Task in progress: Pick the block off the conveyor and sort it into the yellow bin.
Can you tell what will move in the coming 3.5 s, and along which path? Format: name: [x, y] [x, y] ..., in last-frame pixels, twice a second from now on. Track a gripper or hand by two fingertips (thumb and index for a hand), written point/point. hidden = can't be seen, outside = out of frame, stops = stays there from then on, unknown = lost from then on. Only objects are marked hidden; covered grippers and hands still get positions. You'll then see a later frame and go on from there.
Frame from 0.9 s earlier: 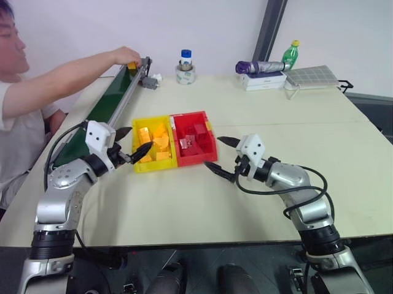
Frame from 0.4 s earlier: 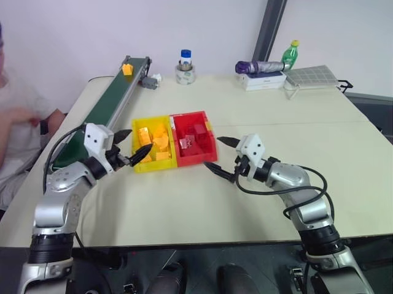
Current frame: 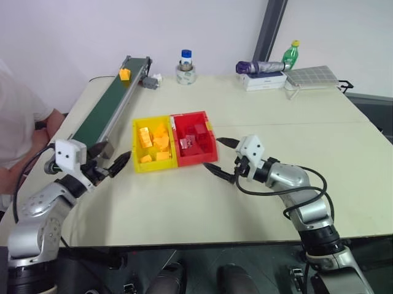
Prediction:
yellow toy block: [125, 75] [122, 81] [115, 88] [111, 96] [104, 105] [97, 115] [92, 123] [126, 110]
left gripper: [108, 142]/[131, 151] [68, 142]/[100, 147] [59, 141]/[91, 145] [60, 136]/[93, 137] [64, 121]/[93, 122] [76, 118]/[104, 122] [82, 121]/[100, 124] [118, 107]/[134, 111]
human hand: outside outside outside outside outside [17, 92]/[17, 85] [8, 86]/[11, 78] [6, 87]/[11, 78]

